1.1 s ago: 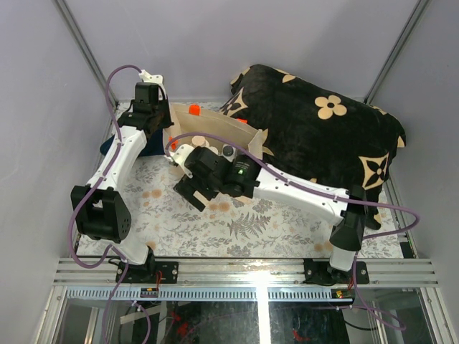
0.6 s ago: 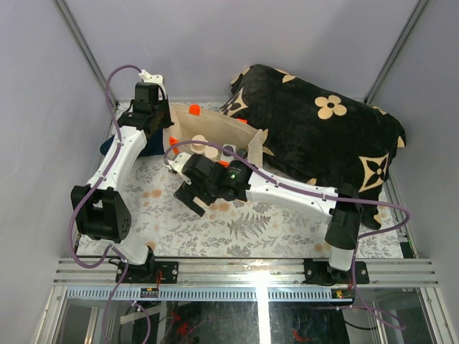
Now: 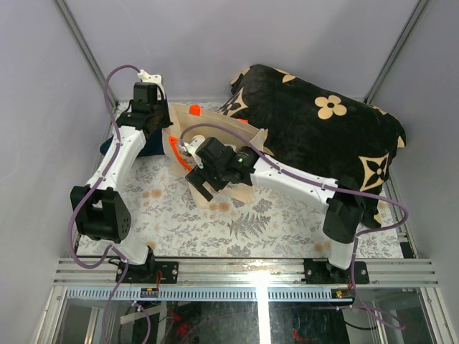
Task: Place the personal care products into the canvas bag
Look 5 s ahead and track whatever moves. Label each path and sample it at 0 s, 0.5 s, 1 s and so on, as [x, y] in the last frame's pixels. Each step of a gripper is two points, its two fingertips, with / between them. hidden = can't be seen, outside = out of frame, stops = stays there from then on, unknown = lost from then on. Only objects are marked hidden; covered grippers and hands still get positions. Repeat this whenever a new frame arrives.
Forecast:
beige bottle: [201, 195] [201, 195] [201, 195] [201, 195] [205, 196] [210, 192] [205, 162] [201, 145] [191, 143] [186, 147] [188, 155]
robot's right gripper: [204, 194]/[221, 174] [198, 199]/[214, 181] [194, 197]/[208, 178] [192, 196]/[206, 178] [193, 194]/[205, 180] [202, 191]/[215, 176] [201, 155]/[218, 139] [194, 130]/[210, 116] [185, 135]/[200, 124] [175, 139]/[189, 128] [182, 145]/[196, 134]

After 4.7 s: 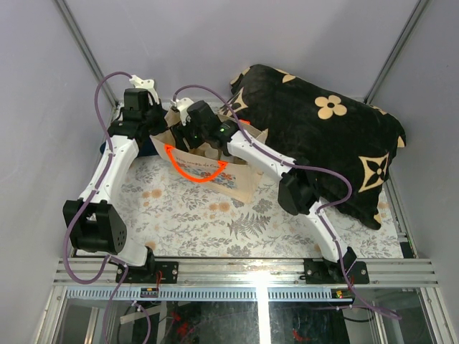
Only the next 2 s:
beige bottle: [187, 153] [189, 157] [190, 163] stops
robot's left gripper: [166, 124]/[166, 123] [166, 123]/[166, 123] [165, 123]/[165, 123] [145, 111]/[171, 108] [130, 101]/[159, 96]
robot's right gripper: [178, 146]/[192, 136] [184, 145]/[198, 133] [183, 139]/[201, 124] [195, 111]/[218, 95] [280, 108]/[307, 102]

